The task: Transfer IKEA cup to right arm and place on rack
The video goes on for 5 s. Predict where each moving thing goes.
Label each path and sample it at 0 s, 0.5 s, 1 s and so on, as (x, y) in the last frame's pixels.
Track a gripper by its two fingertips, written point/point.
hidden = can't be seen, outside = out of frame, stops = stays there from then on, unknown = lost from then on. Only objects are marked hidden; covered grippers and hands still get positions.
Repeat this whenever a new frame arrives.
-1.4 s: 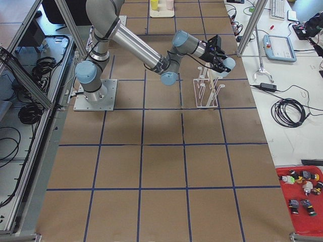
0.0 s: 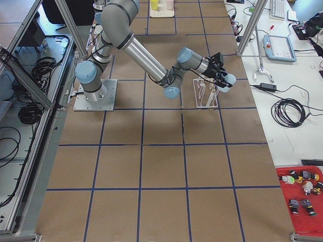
light blue cup: (227, 83) (225, 82) (223, 84) (221, 88) stops
robot's right gripper: (231, 78)/(232, 86) (229, 78)/(230, 85) (228, 77)/(229, 86) (227, 75)/(228, 85) (223, 66)/(225, 77) (213, 53)/(215, 64) (199, 44)/(199, 54) (179, 37)/(178, 47) (170, 35)/(169, 44) stops

